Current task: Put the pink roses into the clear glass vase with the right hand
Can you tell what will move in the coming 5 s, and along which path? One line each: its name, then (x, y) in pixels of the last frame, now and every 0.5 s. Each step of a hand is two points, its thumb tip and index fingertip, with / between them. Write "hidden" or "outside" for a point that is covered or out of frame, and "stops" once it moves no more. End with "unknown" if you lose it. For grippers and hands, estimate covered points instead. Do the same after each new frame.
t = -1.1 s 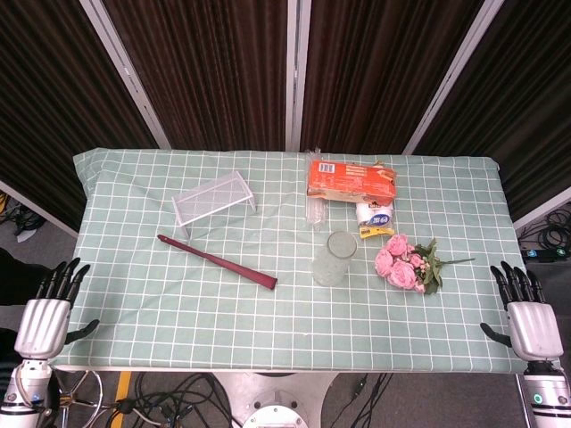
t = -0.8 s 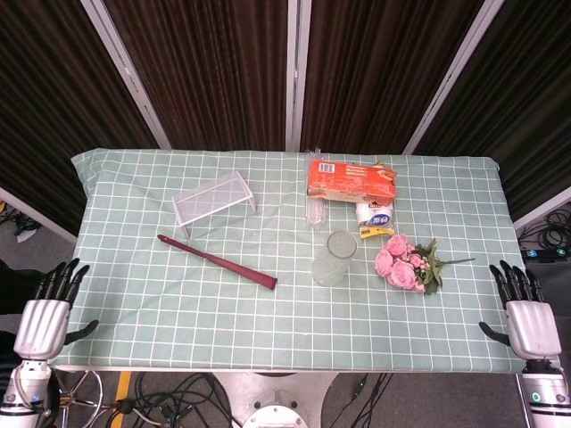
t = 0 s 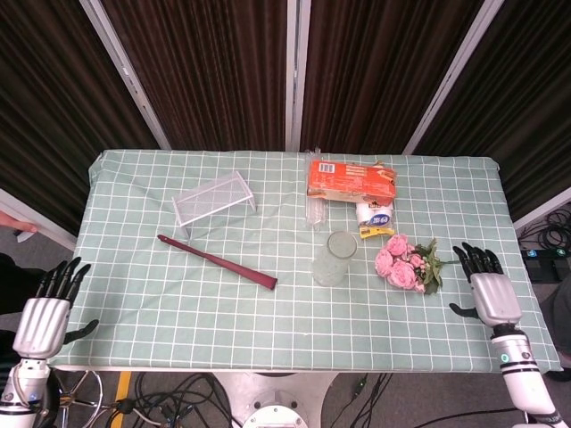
pink rose bouquet: (411, 265) (411, 265) (411, 265) (410, 265) (410, 266) (404, 249) (375, 220) (364, 216) (375, 215) (377, 214) (363, 217)
left robot hand: (97, 321)/(89, 265) (92, 322)/(84, 265) (90, 321)/(80, 265) (87, 320)/(76, 264) (85, 320)/(74, 263) (88, 319)/(77, 262) (88, 320)/(78, 264) (88, 320)/(78, 264) (88, 321)/(79, 265) (88, 322)/(78, 266) (84, 322)/(74, 265)
right robot hand: (451, 305)/(454, 247) (426, 287)/(420, 233) (410, 290)/(407, 238) (406, 287)/(403, 241) (414, 280)/(408, 244) (414, 265)/(404, 223) (399, 237)/(388, 184) (385, 234)/(364, 180) (382, 235)/(366, 190) (381, 234)/(366, 193) (368, 238)/(355, 195)

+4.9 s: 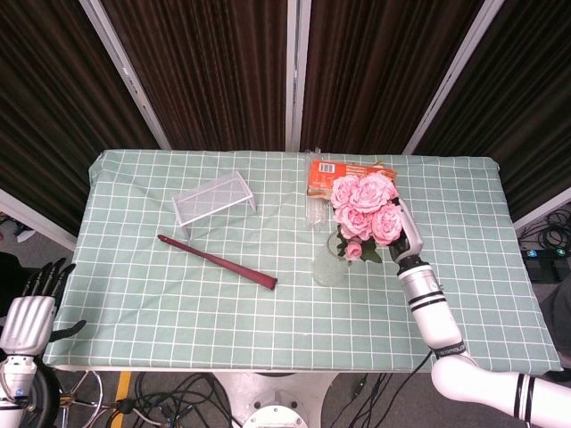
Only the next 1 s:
pink rose bouquet: (366, 216) (352, 221) (346, 217)
right robot hand: (370, 236)/(357, 196) (359, 243)/(348, 192) (366, 242)/(392, 177)

